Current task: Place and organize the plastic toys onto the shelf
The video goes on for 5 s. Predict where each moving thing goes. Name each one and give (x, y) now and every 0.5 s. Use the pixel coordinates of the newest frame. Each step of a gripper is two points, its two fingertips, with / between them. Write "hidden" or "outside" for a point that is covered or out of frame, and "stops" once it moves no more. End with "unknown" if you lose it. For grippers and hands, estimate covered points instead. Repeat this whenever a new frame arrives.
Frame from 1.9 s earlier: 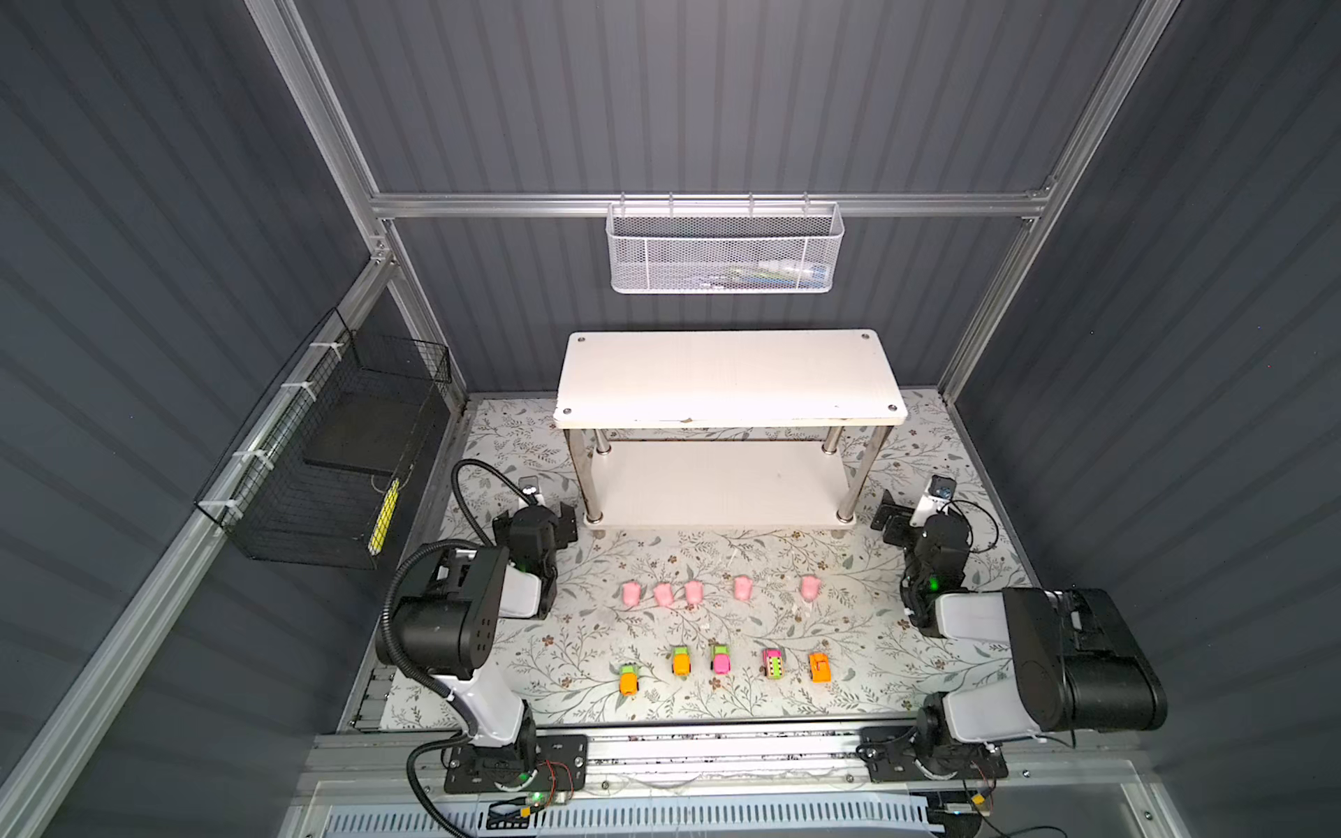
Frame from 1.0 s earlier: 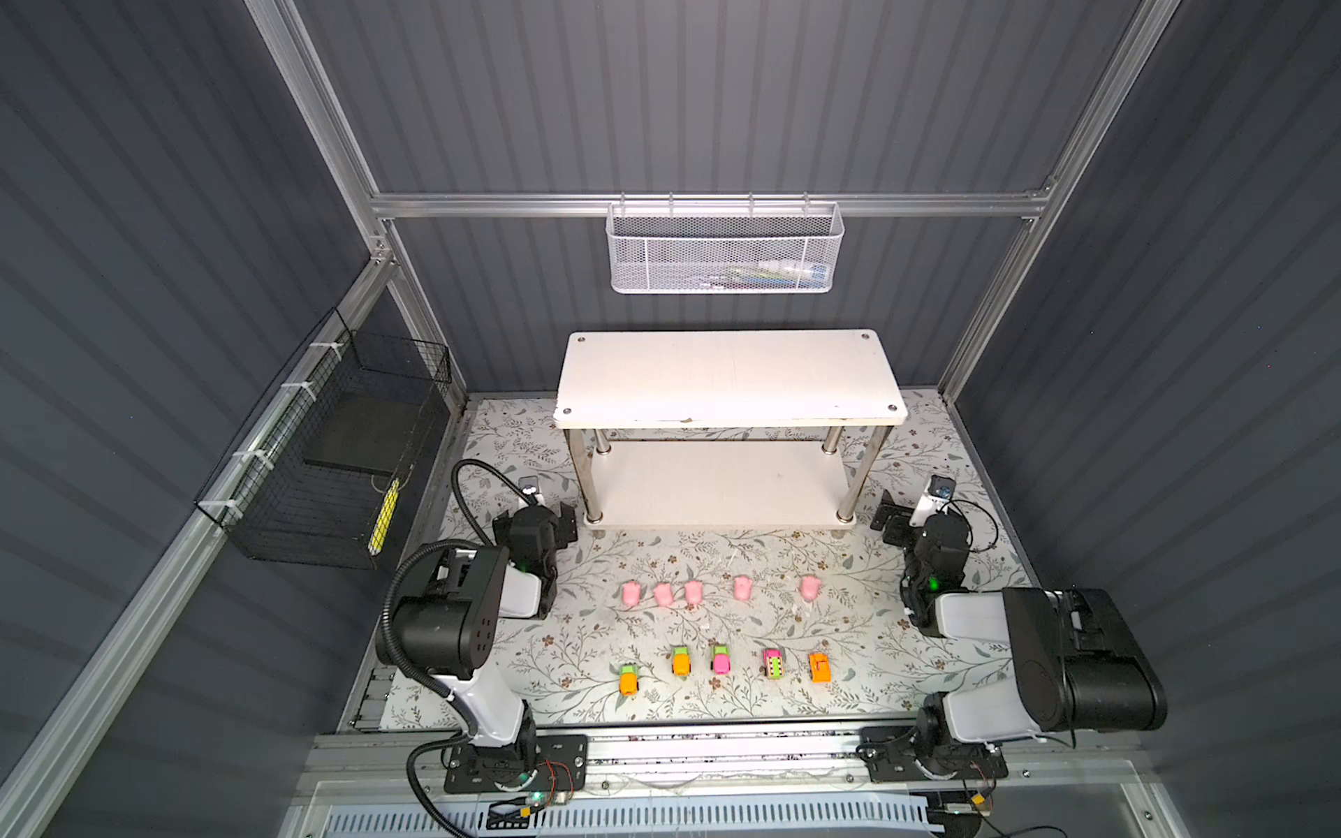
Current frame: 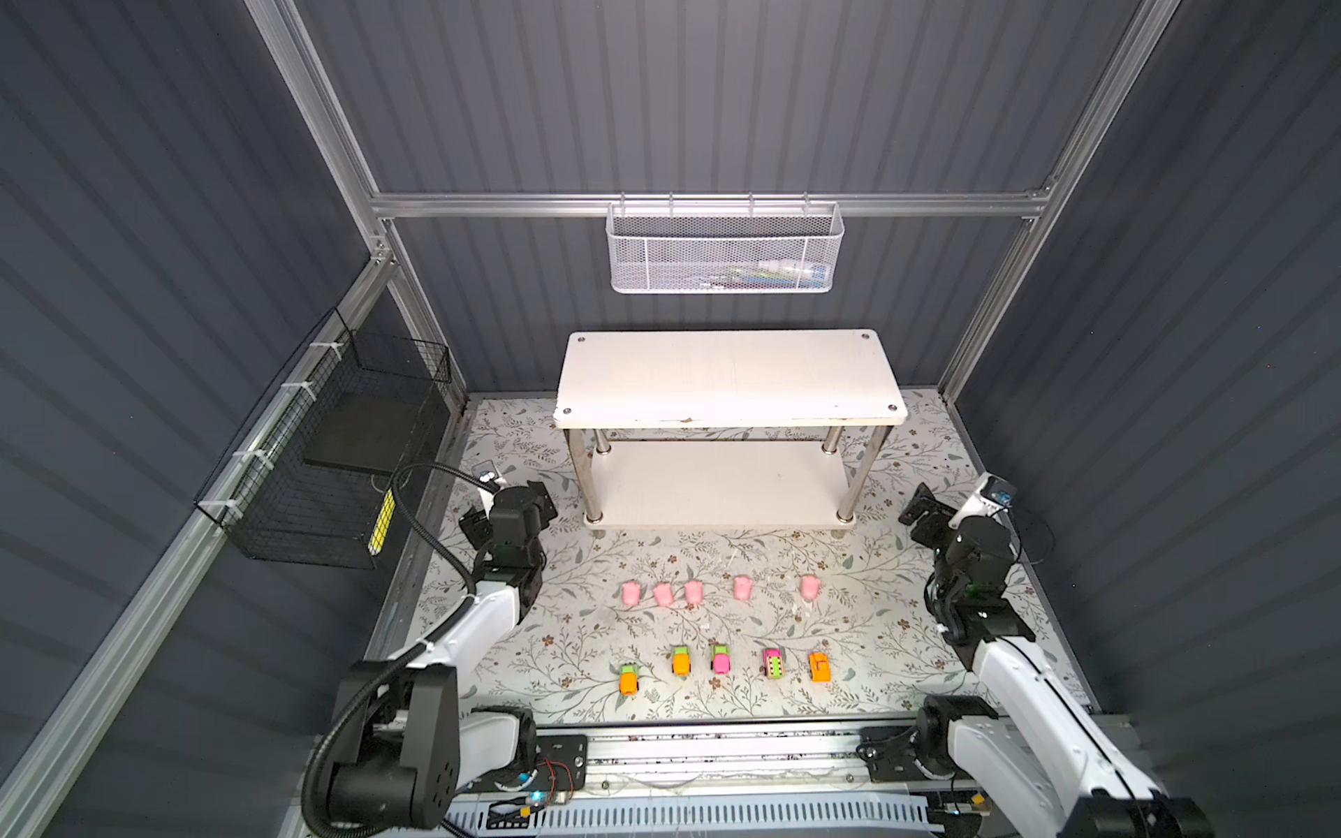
robot's left gripper: (479, 508)/(530, 485) (491, 554)/(537, 525) (497, 576)/(541, 545) stops
robot's right gripper: (920, 486)/(974, 511) (890, 540)/(937, 568) (826, 600)/(873, 614) (807, 657)/(846, 657) (810, 671)/(844, 669) (805, 667)/(832, 665) (805, 670)/(830, 668) (810, 672)/(828, 671) (809, 652)/(827, 651) (801, 563)/(818, 561) (798, 517)/(815, 515)

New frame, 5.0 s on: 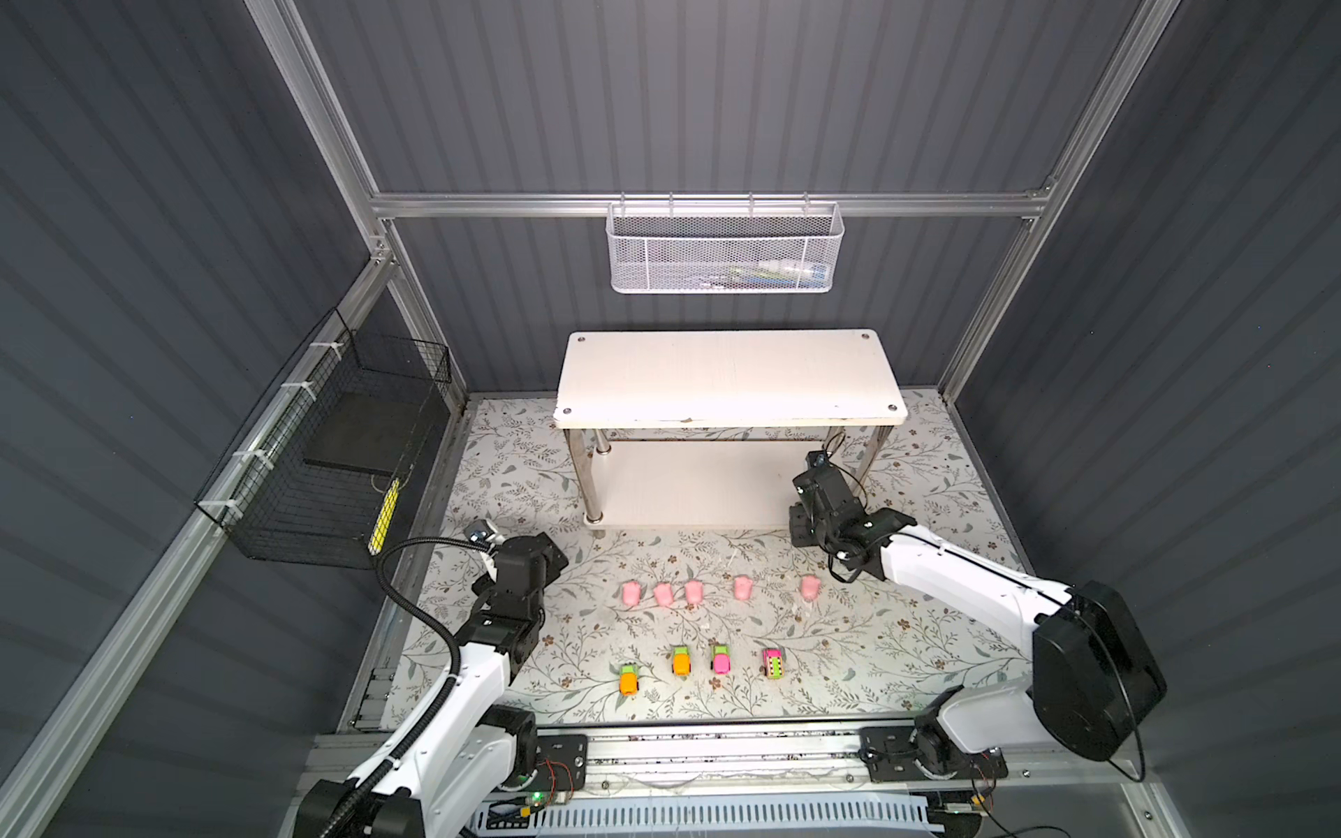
robot's right gripper: (799, 515)/(815, 514) (803, 510)/(819, 509) (799, 498)/(814, 498) (794, 497)/(816, 497) (795, 492)/(824, 493) (793, 515)/(823, 515) (781, 564)/(813, 561) (767, 630)/(801, 621) (759, 658)/(792, 647) (761, 670)/(791, 660) (765, 669)/(784, 662)

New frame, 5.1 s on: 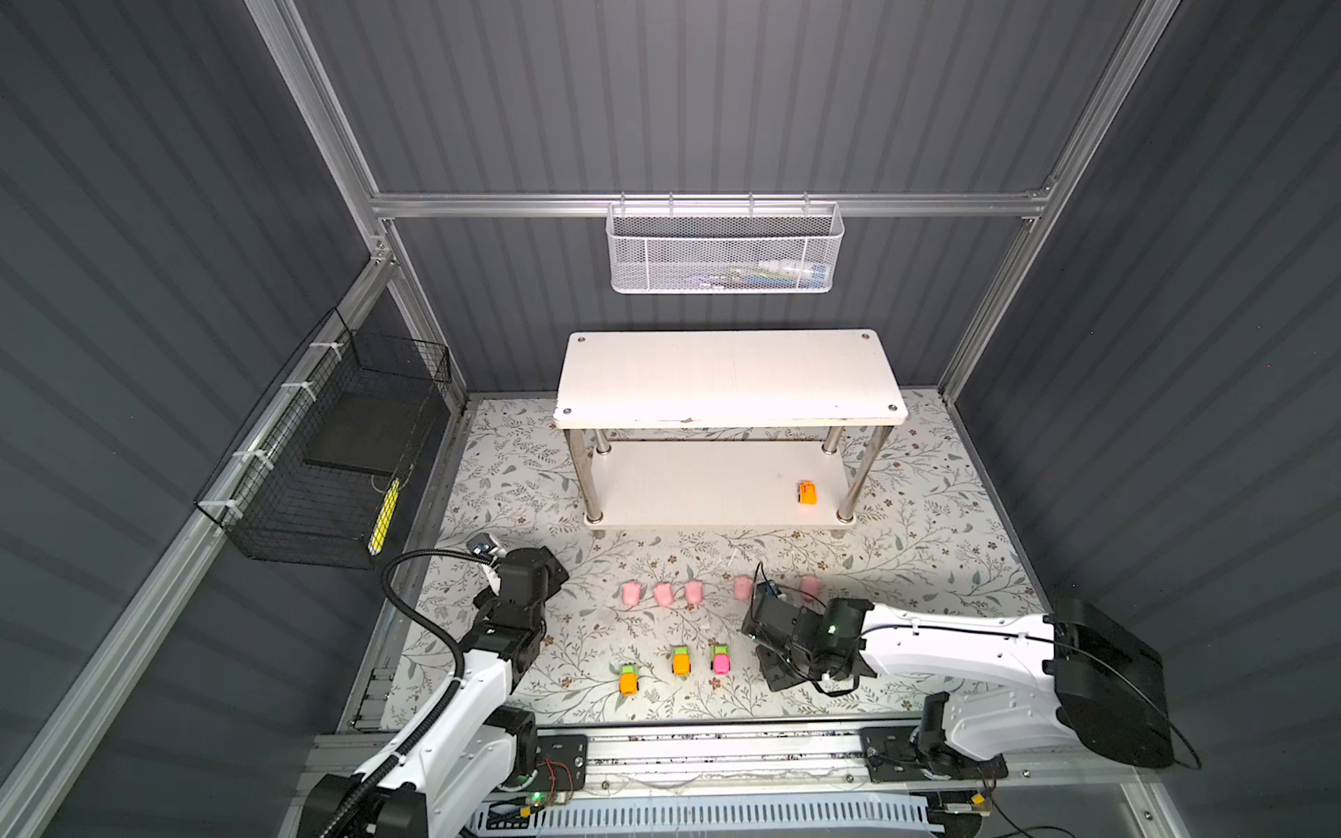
robot's right gripper: (766, 669)/(784, 662) (769, 646)/(785, 641) (772, 541)/(787, 539) (764, 506)/(779, 505) (766, 497)/(781, 497) (766, 501)/(782, 500) (760, 496)/(780, 495) (759, 490)/(786, 490) (756, 528)/(784, 524) (735, 611)/(765, 598) (717, 644)/(746, 627)

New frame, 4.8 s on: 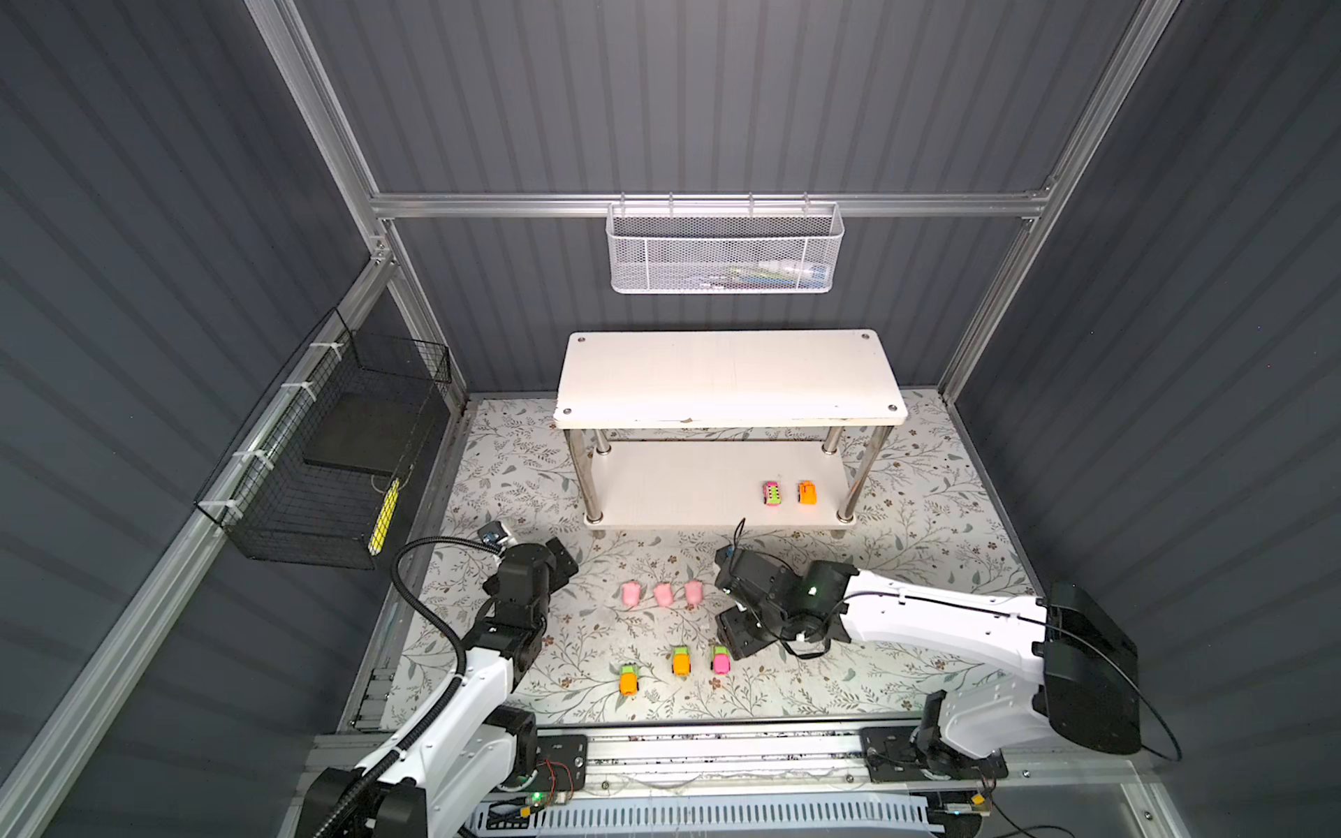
robot's right gripper: (720, 638)/(750, 622) (713, 652)/(742, 633) (713, 633)/(745, 620) (712, 642)/(746, 633) (705, 659)/(739, 648) (708, 674)/(738, 664) (705, 671)/(730, 662) (710, 668)/(727, 662) (716, 655)/(731, 650) (725, 581)/(740, 577) (726, 526)/(741, 523)

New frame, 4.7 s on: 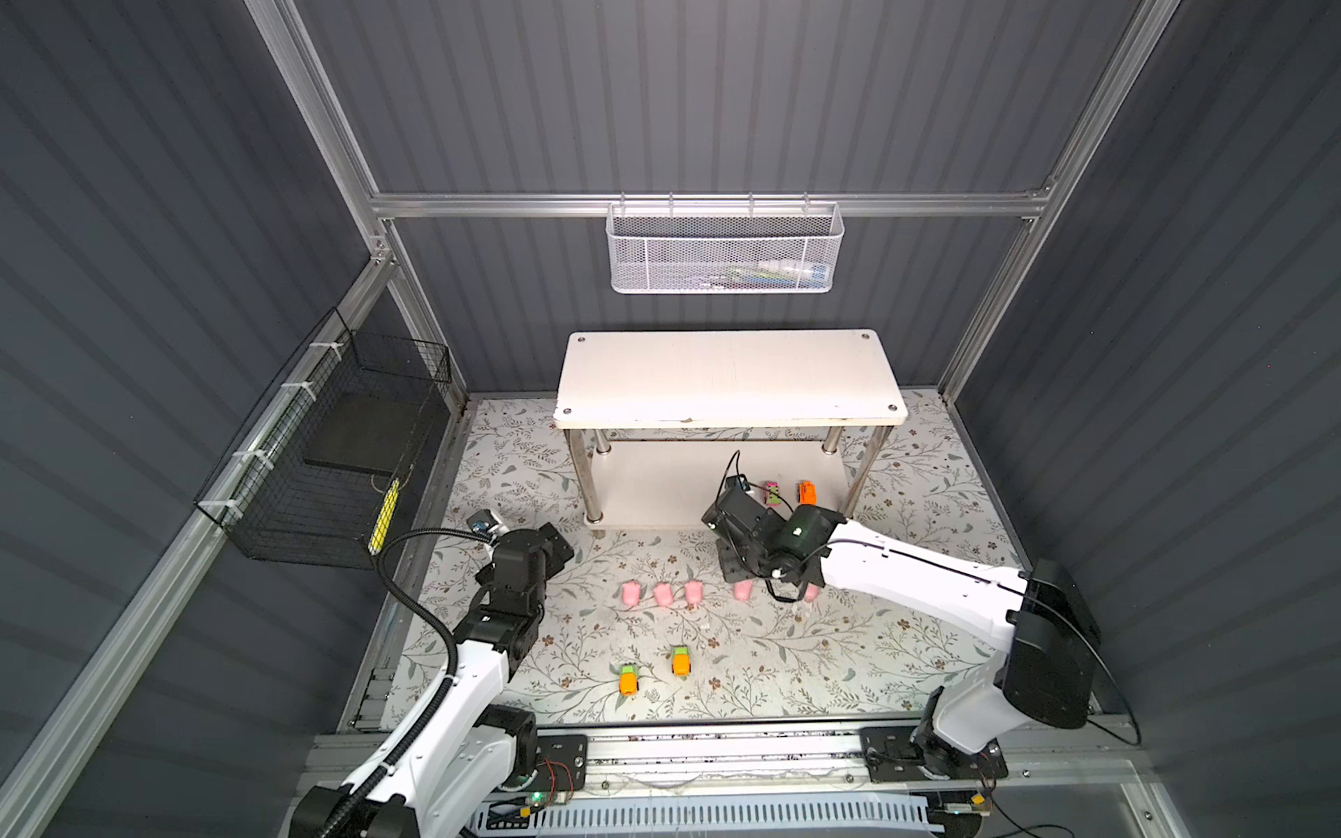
robot's left gripper: (507, 557)/(551, 526) (507, 556)/(551, 526) (507, 556)/(551, 526) (507, 556)/(551, 526) (507, 556)/(551, 526) (507, 556)/(551, 526) (512, 553)/(555, 525) (527, 566)/(573, 541) (537, 586)/(584, 564) (580, 610)/(631, 603) (594, 657)/(650, 664)
robot's right gripper: (730, 554)/(745, 550) (727, 515)/(742, 512) (729, 504)/(743, 502) (728, 498)/(742, 496) (725, 500)/(742, 498) (724, 499)/(744, 496) (730, 502)/(752, 500) (739, 522)/(761, 520) (753, 527)/(777, 526) (762, 533)/(787, 532) (767, 541)/(792, 540)

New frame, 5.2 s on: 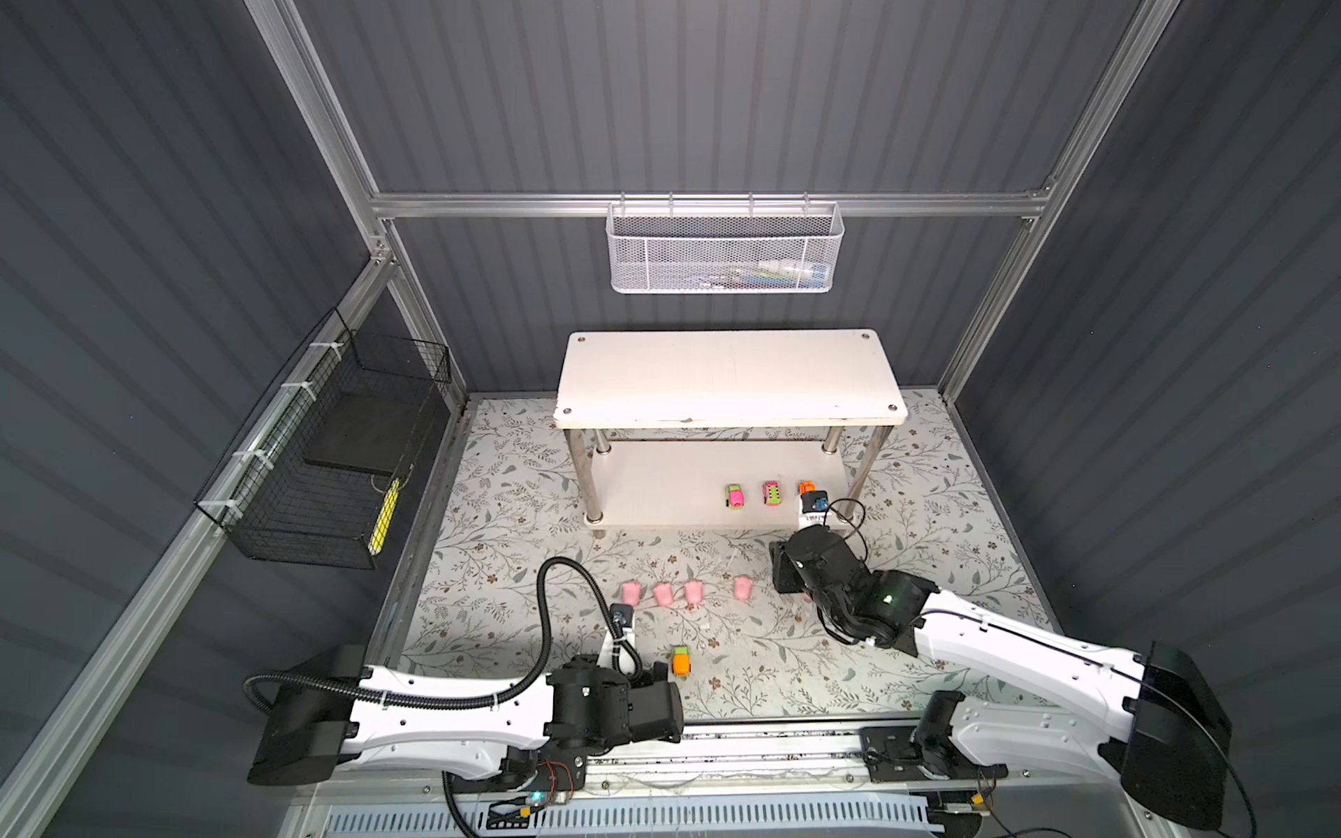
robot's left gripper: (601, 660)/(657, 666) (601, 674)/(650, 674) (603, 683)/(643, 683) (609, 683)/(641, 683) (615, 683)/(636, 683) (618, 682)/(634, 682) (618, 655)/(636, 655) (624, 596)/(642, 596) (677, 553)/(694, 555) (625, 584)/(645, 583) (622, 646)/(655, 654)
robot's right gripper: (770, 546)/(795, 545) (774, 551)/(800, 550) (775, 554)/(800, 554) (773, 553)/(798, 553) (770, 554)/(795, 553) (768, 556)/(793, 556) (768, 556)/(793, 555) (772, 552)/(797, 551) (780, 547)/(806, 546) (752, 581)/(777, 576) (732, 610)/(757, 602)

